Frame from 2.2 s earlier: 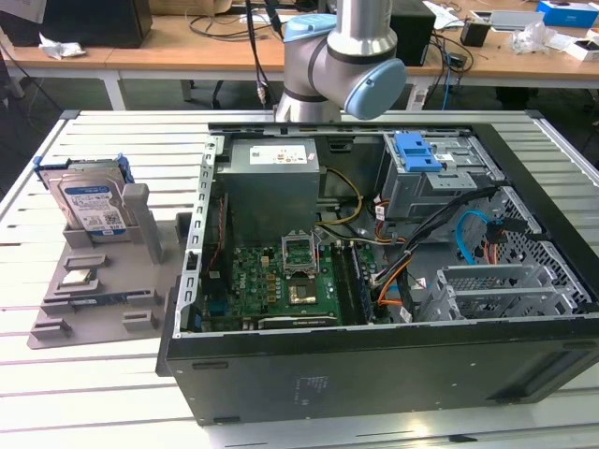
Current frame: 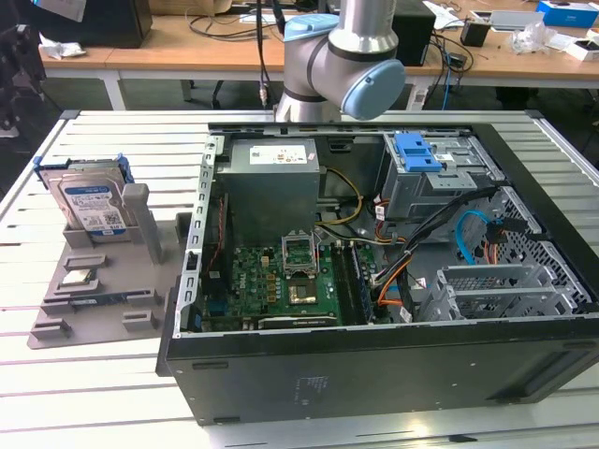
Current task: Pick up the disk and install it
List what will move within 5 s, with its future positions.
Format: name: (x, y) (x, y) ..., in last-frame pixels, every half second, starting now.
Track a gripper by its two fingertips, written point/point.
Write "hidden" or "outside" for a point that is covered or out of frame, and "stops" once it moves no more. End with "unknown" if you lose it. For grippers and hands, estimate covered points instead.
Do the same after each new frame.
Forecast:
gripper: (39, 124)/(22, 149) (49, 133)/(33, 158) (63, 153)/(52, 177) (69, 162)/(60, 186) (74, 169)/(64, 193) stops

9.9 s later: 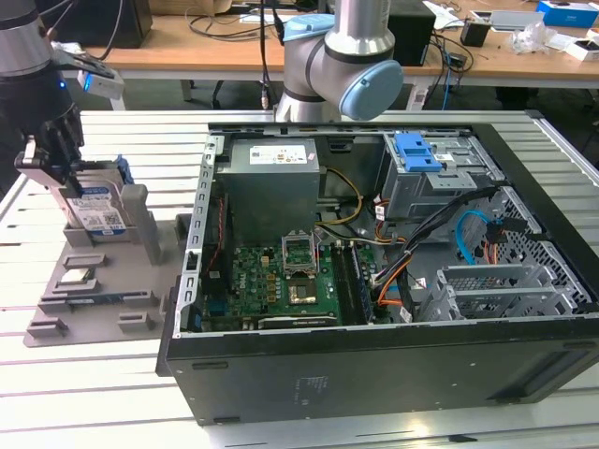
hard disk in blue caddy: (93, 201) (93, 201) (92, 201) (92, 200) (90, 195) (88, 190) (86, 184) (83, 177) (81, 171) (79, 166) (76, 161)
gripper: (76, 180)/(69, 194) (76, 180)/(69, 194) (76, 180)/(69, 194) (76, 180)/(69, 193) (72, 172)/(65, 185) (70, 168)/(62, 181) (66, 160)/(58, 173) (62, 153)/(54, 166) (60, 149)/(52, 161) (58, 145)/(50, 158) (55, 140)/(47, 152)

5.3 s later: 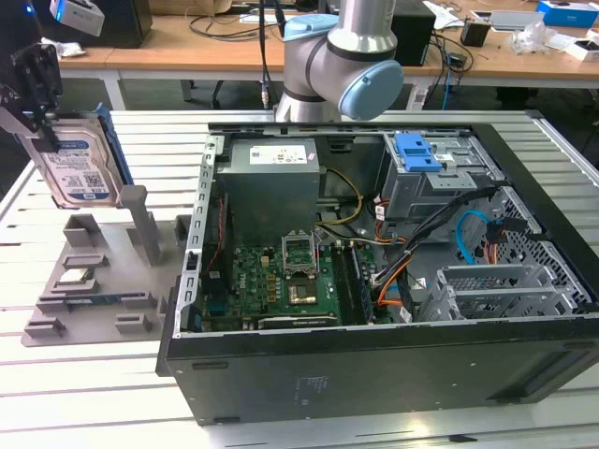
hard disk in blue caddy: (75, 158) (72, 152) (69, 146) (66, 139) (63, 132) (59, 123) (55, 113) (52, 104) (48, 95) (45, 88) (41, 79)
gripper: (53, 135)/(44, 148) (50, 128)/(41, 141) (46, 121)/(37, 134) (42, 113)/(32, 126) (38, 107)/(29, 119) (34, 98)/(24, 111) (29, 87)/(18, 99) (22, 74)/(11, 86) (18, 66)/(6, 78) (14, 57)/(2, 69) (9, 49)/outside

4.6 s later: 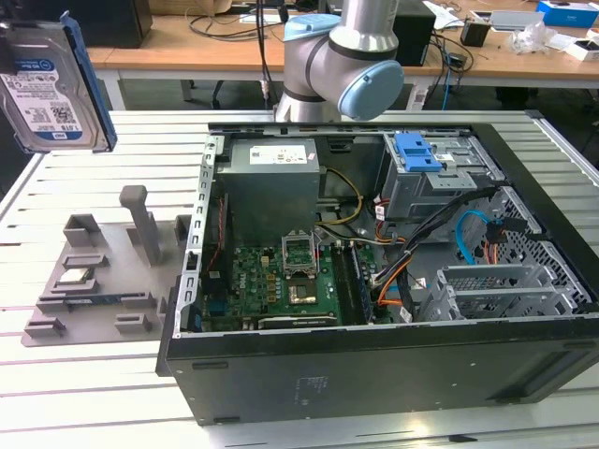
hard disk in blue caddy: (44, 86) (40, 77) (36, 67) (32, 61) (29, 54) (23, 43) (19, 34) (19, 28) (31, 28) (42, 27) (55, 27)
gripper: (13, 55)/(0, 67) (9, 48)/outside (3, 37)/outside outside outside outside outside outside outside outside outside/(5, 1)

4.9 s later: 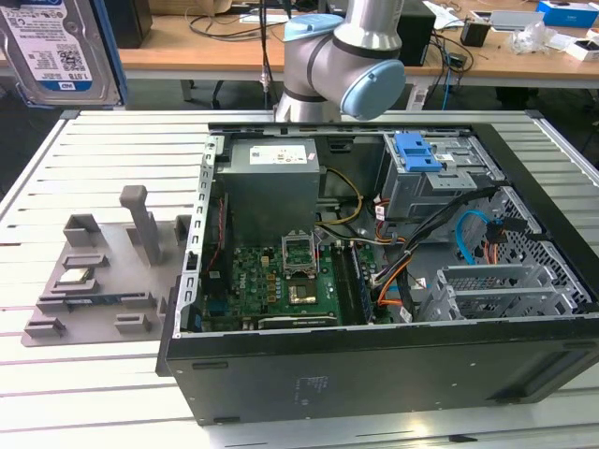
hard disk in blue caddy: (51, 27) (71, 27) (91, 27) (110, 26) (128, 26) (143, 25) (164, 25) (182, 25) (201, 24) (220, 24) (231, 24)
gripper: outside outside/(27, 1) outside/(51, 1) outside/(72, 0) outside/(89, 0) outside/(109, 0) outside/(131, 0) outside/(147, 0) outside/(167, 0) outside/(194, 0) outside/(213, 0)

